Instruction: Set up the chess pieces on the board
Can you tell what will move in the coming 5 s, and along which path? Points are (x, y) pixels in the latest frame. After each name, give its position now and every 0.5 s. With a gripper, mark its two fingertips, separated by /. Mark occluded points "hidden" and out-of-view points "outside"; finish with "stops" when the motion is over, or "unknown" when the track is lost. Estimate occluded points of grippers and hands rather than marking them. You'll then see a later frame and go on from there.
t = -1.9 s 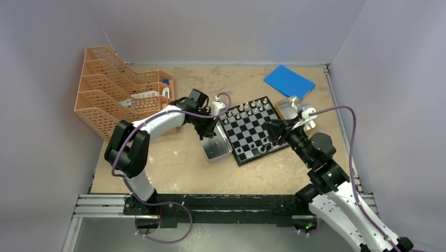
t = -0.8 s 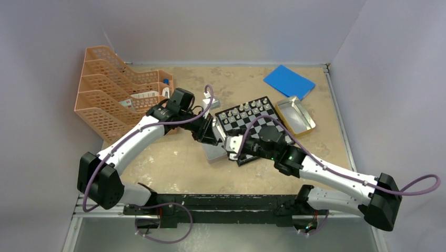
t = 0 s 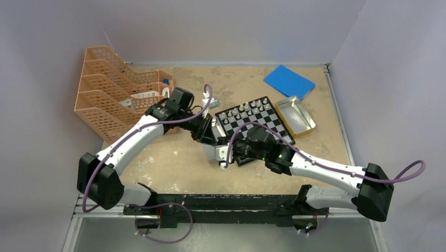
robot's left gripper: (217, 144)/(218, 145) (208, 123)/(213, 129) (208, 128)/(214, 133) (210, 124)/(215, 127) (214, 126)/(215, 127) (214, 128)/(215, 129) (233, 139)/(234, 140) (257, 145)/(258, 146) (256, 147)/(257, 148) stops
robot's right gripper: (217, 143)/(217, 139) (214, 138)/(216, 134) (213, 130)/(215, 128) (212, 130)/(214, 128) (213, 130)/(215, 128) (219, 133)/(226, 128) (253, 126)/(267, 118) (295, 122)/(306, 115) (293, 123)/(305, 117) (289, 124)/(302, 118) (289, 124)/(301, 117)

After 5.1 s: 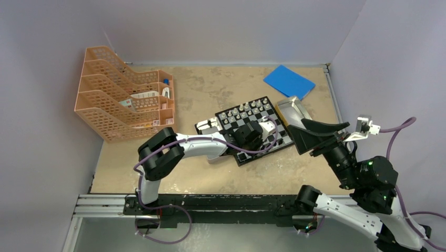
robot's left gripper: (257, 149)/(258, 150) (258, 149)/(259, 150) (258, 149)/(258, 150) (257, 149)/(258, 150) (257, 149)/(258, 151) (254, 150)/(257, 154) (257, 136)/(262, 141) (208, 109)/(220, 112) (178, 123)/(193, 127) (171, 125)/(186, 131) (169, 125)/(184, 132)
robot's right gripper: (288, 124)/(301, 117) (287, 124)/(300, 118) (285, 124)/(298, 118) (282, 124)/(295, 118) (280, 124)/(294, 118) (277, 125)/(291, 118) (273, 124)/(288, 118) (236, 131)/(252, 125) (215, 129)/(219, 128) (204, 127)/(207, 126) (207, 126)/(211, 125)

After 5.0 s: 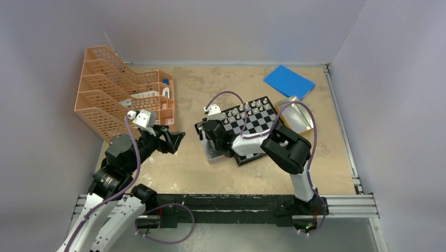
black chess piece: hidden hidden hidden hidden (211, 145) (212, 153) (210, 155) (208, 154) (209, 152) (212, 145) (213, 141)
robot's left gripper: (169, 125)/(184, 132) (170, 126)/(184, 131) (171, 126)/(185, 132) (183, 129)/(194, 139) (203, 147)/(203, 159) (207, 145)/(206, 158) (210, 147)/(207, 159) (210, 149)/(208, 158) (210, 153)/(209, 157) (212, 142)/(212, 146) (212, 139)/(212, 143)
robot's right gripper: (207, 126)/(212, 124) (208, 125)/(212, 124) (211, 125)/(212, 125) (211, 127)/(211, 126) (213, 147)/(214, 147) (214, 154)/(214, 154) (212, 156)/(212, 155) (211, 156)/(211, 155) (209, 154)/(210, 154) (223, 140)/(223, 139) (221, 139)/(222, 136)

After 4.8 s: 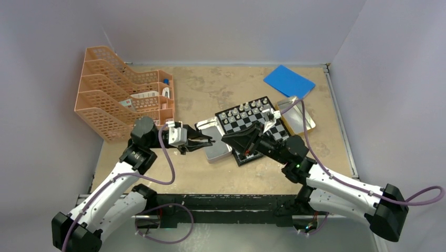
black chess piece: (213, 141) (213, 141) (212, 142) (215, 137) hidden hidden hidden (280, 141) stops
robot's left gripper: (212, 139)/(212, 143) (213, 138)/(213, 142) (214, 139)/(214, 143) (214, 136)/(214, 149) (208, 132)/(213, 147) (199, 136)/(210, 151) (198, 140)/(210, 154) stops
robot's right gripper: (222, 138)/(223, 136) (216, 141)/(217, 138) (214, 141)/(214, 140) (216, 139)/(216, 138) (236, 114)/(237, 113) (258, 119)/(259, 119) (270, 124)/(270, 124) (271, 134)/(272, 134) stops

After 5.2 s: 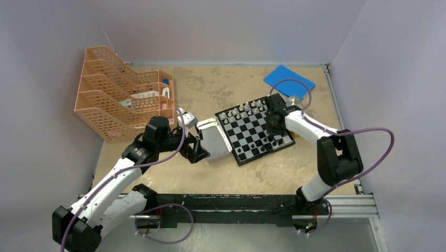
robot's left gripper: (198, 140)/(210, 154) (198, 140)/(210, 154) (198, 140)/(210, 154) (198, 140)/(210, 154) (198, 140)/(210, 154) (198, 140)/(210, 154) (198, 140)/(210, 154) (198, 140)/(210, 154) (198, 140)/(210, 154) (196, 138)/(209, 151) (197, 117)/(209, 125)
robot's right gripper: (272, 134)/(272, 134) (272, 134)/(273, 134) (271, 134)/(272, 134) (270, 135)/(272, 135) (269, 135)/(273, 135) (268, 127)/(272, 127) (269, 131)/(270, 131) (269, 133)/(270, 133) (270, 134)/(271, 134) (267, 123)/(270, 123) (258, 99)/(275, 98)

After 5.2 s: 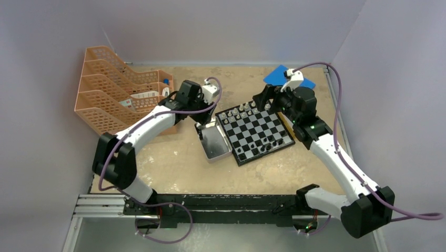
black chess piece: (200, 132) (200, 132) (200, 132) hidden hidden hidden hidden hidden (227, 127) stops
robot's left gripper: (203, 114)/(210, 120) (207, 122)/(210, 125) (204, 123)/(207, 127) (202, 127)/(205, 132) (200, 130)/(203, 134) (205, 133)/(206, 134) (219, 122)/(220, 123) (224, 128)/(225, 129) (227, 125)/(229, 126) stops
robot's right gripper: (254, 96)/(272, 94) (254, 95)/(272, 91) (256, 95)/(274, 91) (256, 96)/(274, 92) (256, 96)/(274, 92) (256, 97)/(274, 93) (256, 101)/(274, 99) (249, 110)/(259, 107) (230, 132)/(236, 124) (224, 134)/(230, 126) (224, 132)/(226, 129)

